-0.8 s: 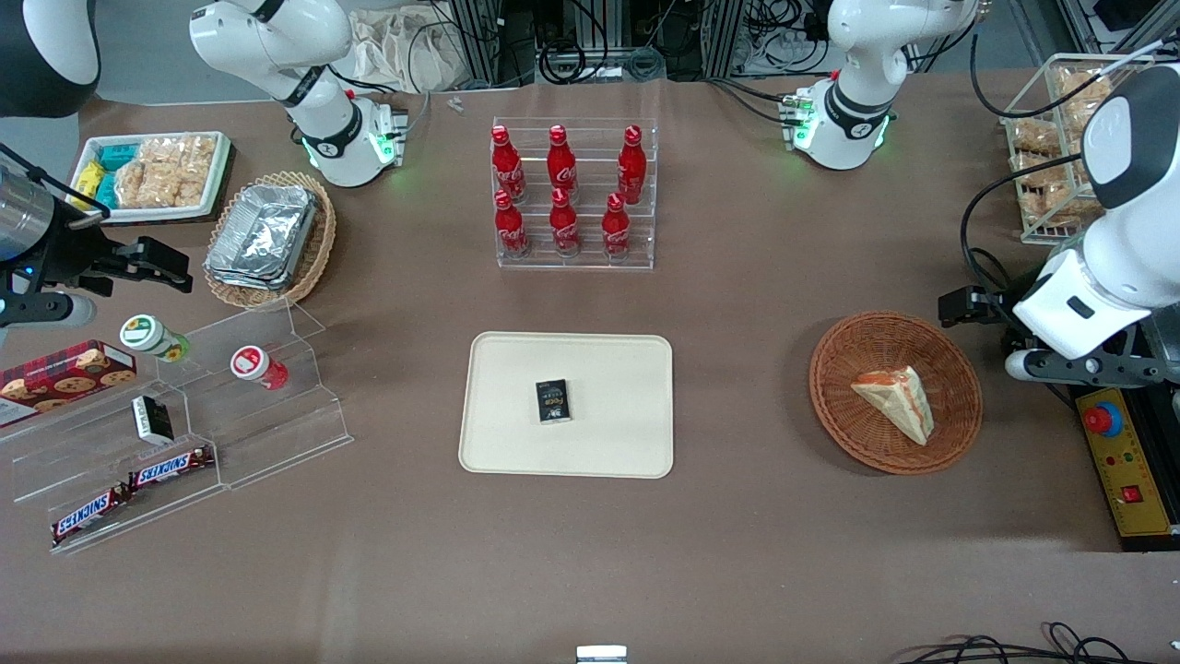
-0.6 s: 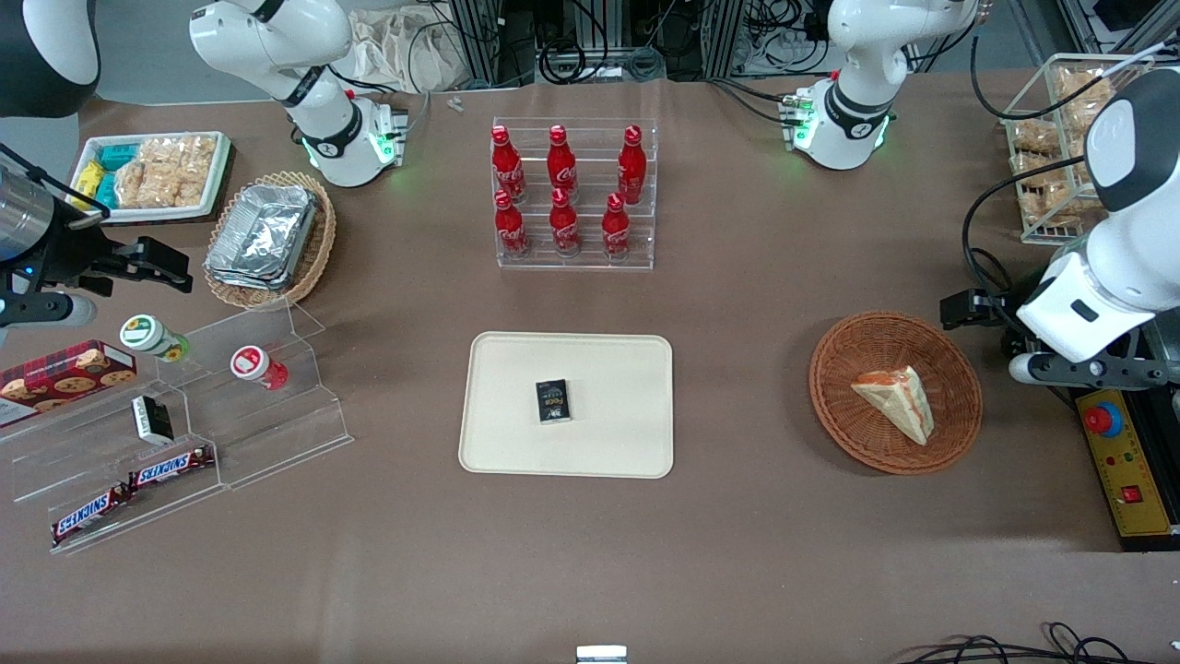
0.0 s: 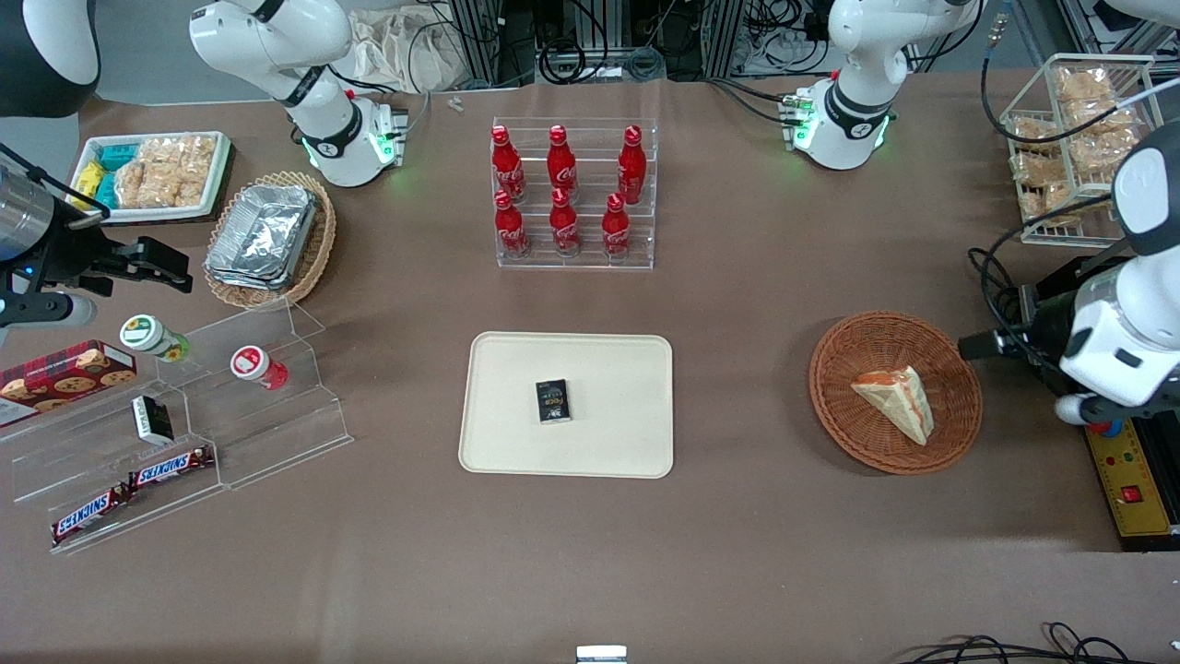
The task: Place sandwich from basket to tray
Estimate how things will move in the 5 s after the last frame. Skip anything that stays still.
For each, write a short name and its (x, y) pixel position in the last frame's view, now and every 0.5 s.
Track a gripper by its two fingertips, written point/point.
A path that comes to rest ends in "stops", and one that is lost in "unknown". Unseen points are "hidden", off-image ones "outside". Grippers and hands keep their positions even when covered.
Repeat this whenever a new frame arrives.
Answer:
gripper: (965, 364)/(1030, 352) (953, 398)/(999, 365) (923, 416)/(952, 375) (913, 425)/(936, 383) (894, 418)/(918, 378) (893, 422)/(907, 395) (905, 432)/(915, 415) (891, 402)/(900, 392) (778, 390)/(788, 384) (674, 416)/(684, 412) (655, 413)/(665, 412)

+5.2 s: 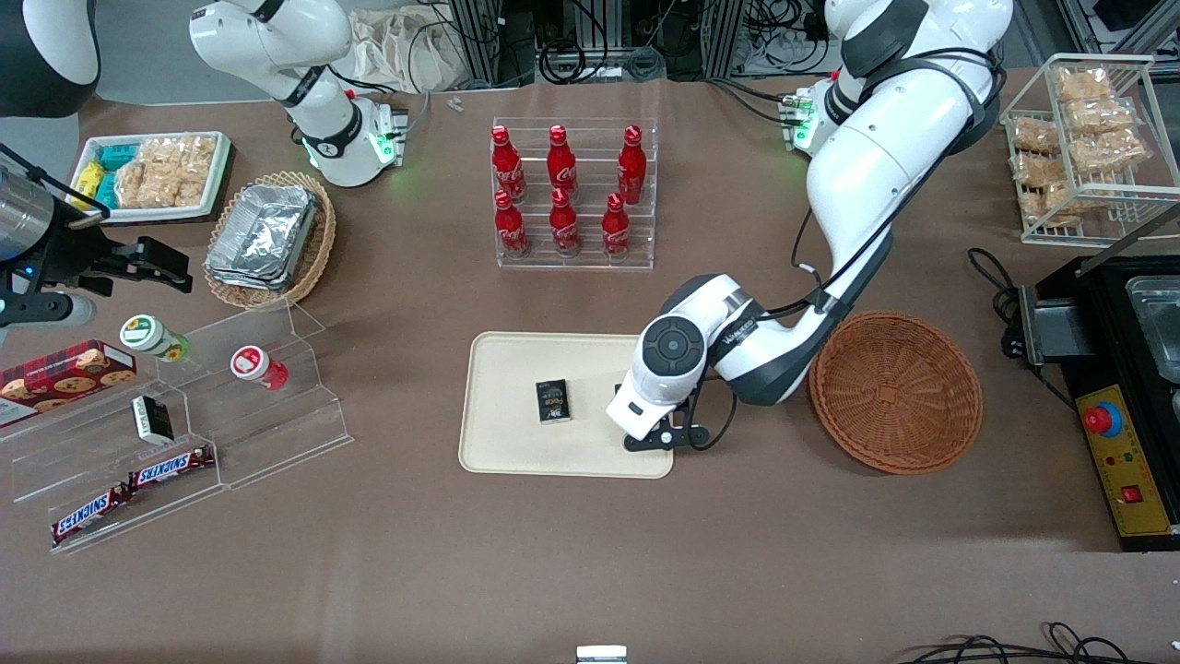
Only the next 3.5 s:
gripper: (648, 407)/(657, 406) (632, 419)/(654, 416) (628, 427)/(676, 421) (706, 430)/(763, 415) (828, 378)/(892, 366) (897, 346)/(966, 339) (907, 341)/(976, 332) (929, 306)/(1000, 300)

